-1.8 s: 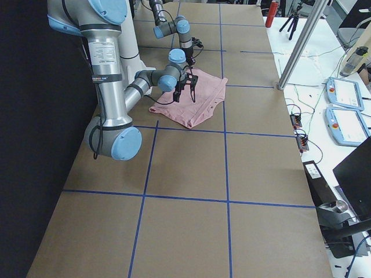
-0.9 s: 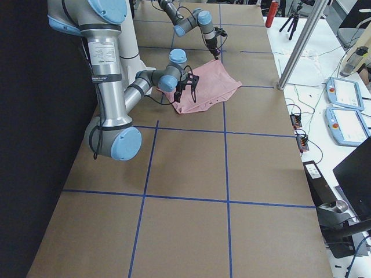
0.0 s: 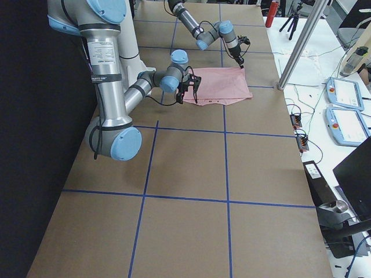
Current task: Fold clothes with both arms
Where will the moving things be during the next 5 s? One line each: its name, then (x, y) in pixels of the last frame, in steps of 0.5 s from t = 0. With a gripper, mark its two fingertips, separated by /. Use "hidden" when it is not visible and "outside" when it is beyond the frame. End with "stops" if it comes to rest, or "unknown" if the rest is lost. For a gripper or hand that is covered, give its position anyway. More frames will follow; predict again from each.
robot's left gripper: (241, 68)/(241, 69) (240, 68)/(243, 70) (222, 58)/(228, 62) (193, 59)/(200, 63) (176, 67)/(183, 71) (172, 69)/(178, 73) (173, 70)/(179, 73) (176, 71)/(178, 72) (177, 70)/(177, 70) stops

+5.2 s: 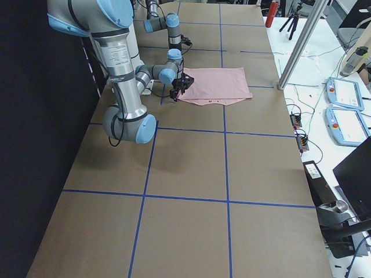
pink shirt: (214, 86) (214, 86) (214, 86) (214, 86) (214, 86) (214, 86) (211, 85) (205, 84) (203, 84) (206, 85) (210, 85)
robot's left gripper: (178, 69)/(178, 69) (178, 69)/(178, 69) (178, 69)/(178, 69) (178, 69)/(178, 69) (178, 69)/(178, 69) (178, 69)/(178, 70) (177, 68)/(177, 68) (167, 64)/(167, 65) (168, 61)/(168, 61) (188, 61)/(188, 61) (198, 63)/(198, 63)
robot's right gripper: (183, 93)/(176, 101) (183, 94)/(176, 101) (182, 95)/(177, 101) (181, 95)/(178, 99) (182, 95)/(178, 98) (181, 96)/(181, 96) (182, 93)/(181, 93) (172, 87)/(172, 87) (173, 86)/(173, 86) (195, 87)/(195, 87) (206, 86)/(206, 86)

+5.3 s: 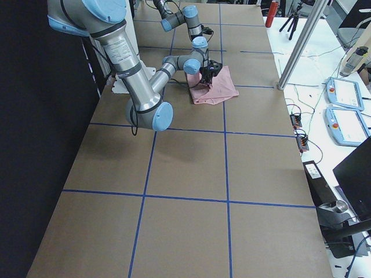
pink shirt: (212, 85) (216, 86) (221, 87) (224, 87) stops
robot's left gripper: (206, 61)/(206, 61) (226, 61)/(228, 62) (229, 55)/(236, 57) (234, 47)/(239, 50) (238, 22)/(240, 26) (231, 4)/(229, 9) outside/(215, 2) outside/(214, 1) outside outside/(208, 1) outside/(207, 1)
robot's right gripper: (213, 85)/(213, 86) (236, 91)/(236, 91) (250, 89)/(246, 97) (259, 94)/(256, 105) (257, 123)/(258, 136) (223, 159)/(226, 178) (200, 181)/(202, 202) (198, 182)/(200, 203) (198, 182)/(199, 203) (199, 182)/(199, 203) (203, 176)/(201, 197)

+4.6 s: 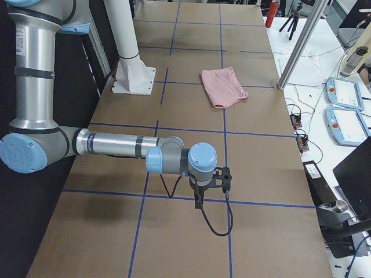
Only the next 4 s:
robot's right gripper: (199, 182)/(199, 203) (203, 175)/(201, 195) stops

